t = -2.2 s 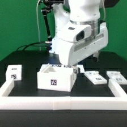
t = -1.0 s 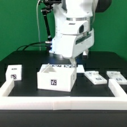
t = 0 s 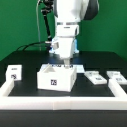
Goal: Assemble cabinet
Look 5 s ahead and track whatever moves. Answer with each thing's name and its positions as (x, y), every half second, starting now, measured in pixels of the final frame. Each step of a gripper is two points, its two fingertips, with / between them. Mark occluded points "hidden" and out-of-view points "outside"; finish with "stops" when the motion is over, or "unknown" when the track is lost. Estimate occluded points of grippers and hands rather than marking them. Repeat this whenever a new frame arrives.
white cabinet body: (57, 78) (57, 78) (57, 78) (56, 78) (57, 78) (60, 81) (67, 83) (78, 85) (88, 87) (98, 89) (98, 89)
gripper: (67, 68)/(70, 62) (65, 72)/(70, 66) (66, 77)/(71, 70) (68, 75)/(69, 73) (69, 74)/(69, 74) (69, 75)/(69, 74) (74, 78)/(74, 77) (82, 79)/(82, 79) (95, 83)/(95, 82) (100, 84)/(100, 83) (101, 86)/(98, 81)

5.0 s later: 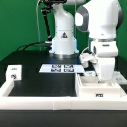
white cabinet door: (118, 78) (118, 78) (118, 78) (118, 78) (118, 78) (117, 77) (117, 77) (114, 75) (106, 70) (101, 68) (99, 69)
gripper: (101, 86)/(98, 81) (101, 77)/(97, 70) (111, 70)/(107, 64) (114, 75)/(110, 68) (120, 78)/(116, 72) (119, 78)/(116, 74) (117, 76)/(117, 76) (115, 76)/(115, 75) (104, 67)/(104, 66) (101, 67)/(101, 67) (98, 68)/(98, 67)

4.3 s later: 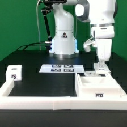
white cabinet door: (102, 68) (100, 69) (98, 69) (98, 70) (99, 71) (101, 73) (101, 74) (104, 79) (105, 82) stops
gripper: (102, 67)/(102, 67) (98, 68)/(98, 67) (98, 68)/(98, 67) (99, 69)/(99, 68) (100, 70)/(99, 69) (100, 72)/(100, 71) (101, 73)/(101, 72) (104, 78)/(104, 78) (105, 80)/(104, 79) (104, 80)/(103, 77) (101, 66)/(99, 61)

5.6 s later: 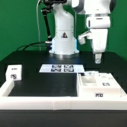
white cabinet door: (96, 78) (96, 78) (96, 78) (96, 78) (96, 78) (96, 78) (96, 77) (91, 73) (84, 69) (83, 69) (84, 70)
gripper: (98, 63)/(96, 59) (103, 66)/(94, 63) (102, 67)/(94, 63) (102, 73)/(93, 68) (100, 77)/(92, 71) (96, 76)/(94, 74) (95, 75)/(95, 74) (92, 69)/(91, 69) (83, 66)/(82, 65) (83, 66)/(83, 66) (84, 67)/(84, 67)

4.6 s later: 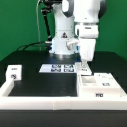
white cabinet door: (83, 69) (84, 70) (83, 71) (83, 71) (84, 71) (87, 69) (87, 69) (85, 70) (85, 71) (85, 72) (85, 72)
gripper: (84, 67)/(84, 66) (84, 68)/(84, 67) (83, 69)/(83, 68) (83, 69)/(83, 68) (83, 69)/(83, 68) (89, 67)/(89, 66) (87, 68)/(87, 68) (85, 68)/(85, 68) (85, 69)/(85, 69) stops

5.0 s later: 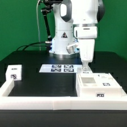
white cabinet door: (85, 72) (86, 74) (87, 77) (88, 79) (89, 81) stops
gripper: (85, 70)/(85, 69) (85, 72)/(85, 72) (86, 73)/(86, 73) (87, 76)/(87, 76) (88, 79)/(88, 79) (88, 80)/(87, 78) (83, 72)/(81, 67) (85, 68)/(89, 65) (84, 68)/(93, 65) (81, 71)/(97, 67) (78, 71)/(98, 68)

